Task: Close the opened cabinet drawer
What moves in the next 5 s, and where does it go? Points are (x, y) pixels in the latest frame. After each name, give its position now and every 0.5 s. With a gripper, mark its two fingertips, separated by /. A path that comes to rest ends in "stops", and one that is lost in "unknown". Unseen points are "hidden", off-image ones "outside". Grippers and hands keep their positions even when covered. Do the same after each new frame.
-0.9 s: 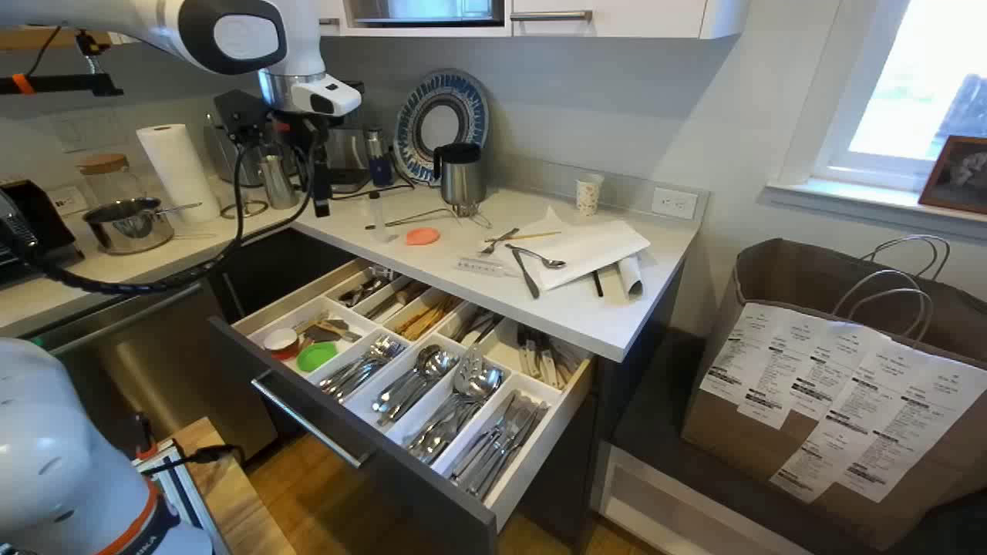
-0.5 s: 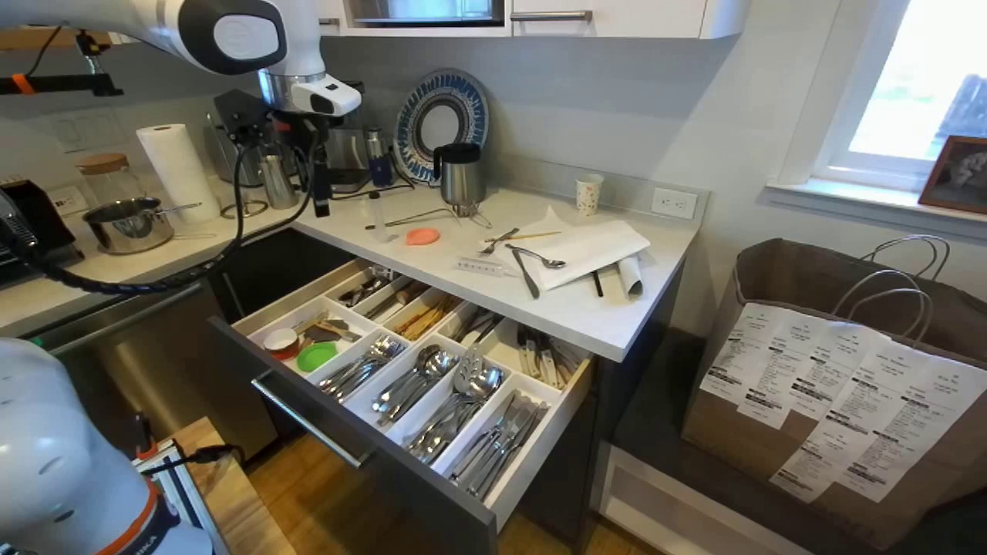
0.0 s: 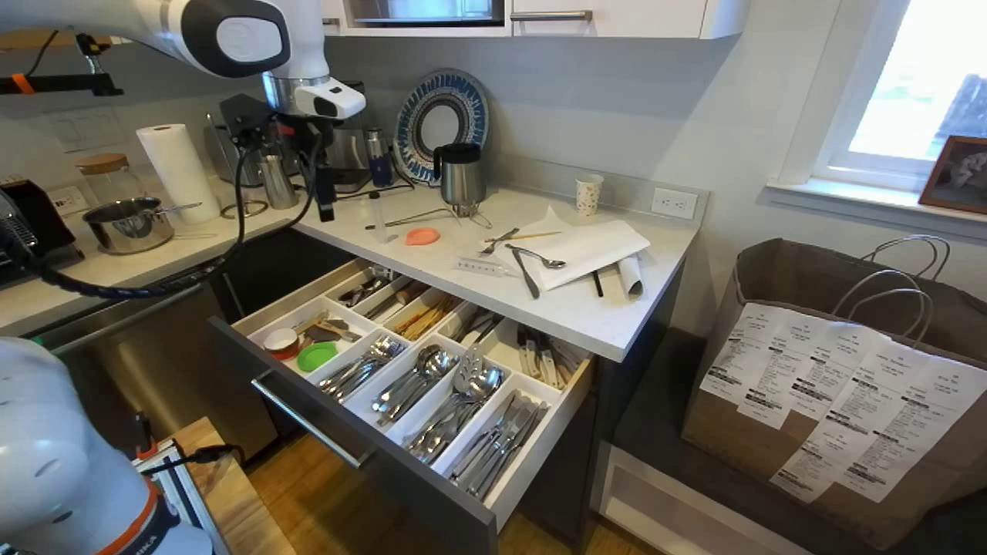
dark gray cutlery drawer: (410, 378) (410, 378) (410, 378) (410, 378) (410, 378) (410, 378) (413, 375) (424, 364) (447, 341) (470, 318) (487, 302)
gripper: (329, 220)/(316, 198) (345, 287)/(339, 263) (347, 357)/(352, 322) (354, 413)/(367, 370) (350, 455)/(367, 424) (368, 472)/(371, 466) (389, 474)/(389, 474) (407, 452)/(408, 452) (443, 413)/(444, 412) (490, 378)/(490, 378) (521, 344)/(521, 344)

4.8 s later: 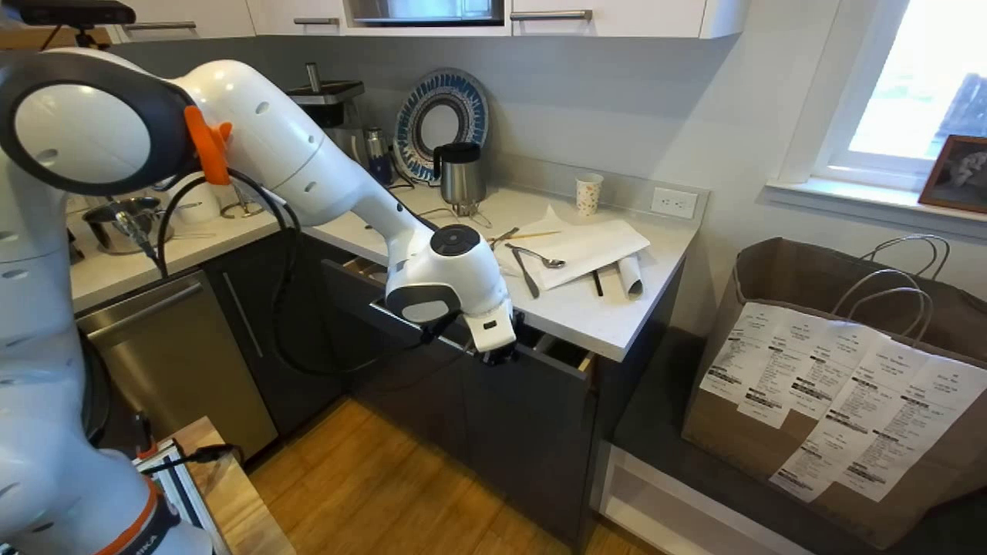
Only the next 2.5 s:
dark gray cutlery drawer: (484, 304) (490, 298) (496, 293) stops
gripper: (512, 360)/(512, 359) (514, 343)/(515, 342) (468, 349)/(468, 347) (397, 330)/(396, 315) (321, 284)/(313, 275) (323, 287)/(316, 277)

